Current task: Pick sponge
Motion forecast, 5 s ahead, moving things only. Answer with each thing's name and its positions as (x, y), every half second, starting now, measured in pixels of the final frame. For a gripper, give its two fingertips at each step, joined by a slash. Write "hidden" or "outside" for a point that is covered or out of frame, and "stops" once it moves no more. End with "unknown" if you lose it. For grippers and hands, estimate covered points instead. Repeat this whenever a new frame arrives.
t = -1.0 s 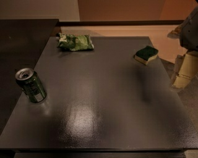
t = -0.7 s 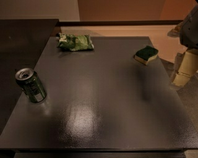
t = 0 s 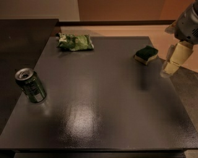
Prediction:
green and yellow sponge: (146, 55) (146, 55) (146, 55) (146, 55) (146, 55) (146, 55) (146, 55) (146, 55) (145, 55) (144, 53) (142, 49)
robot gripper: (164, 76)/(166, 31) (158, 68)/(162, 30) (153, 64)/(160, 32) (152, 62)/(160, 34) (150, 62)/(159, 37) (149, 64)/(157, 40) (147, 66)/(156, 43) (146, 65)/(154, 44) (145, 64)/(150, 49) (145, 61)/(149, 48) (143, 57)/(147, 44)

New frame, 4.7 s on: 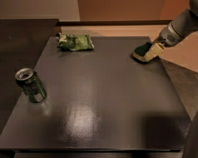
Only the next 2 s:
green and yellow sponge: (144, 52) (142, 48) (140, 44) (138, 41) (137, 39)
robot gripper: (144, 59)/(149, 47) (142, 56)/(147, 43) (140, 52)/(145, 39) (139, 50)/(144, 35) (139, 48)/(143, 32)

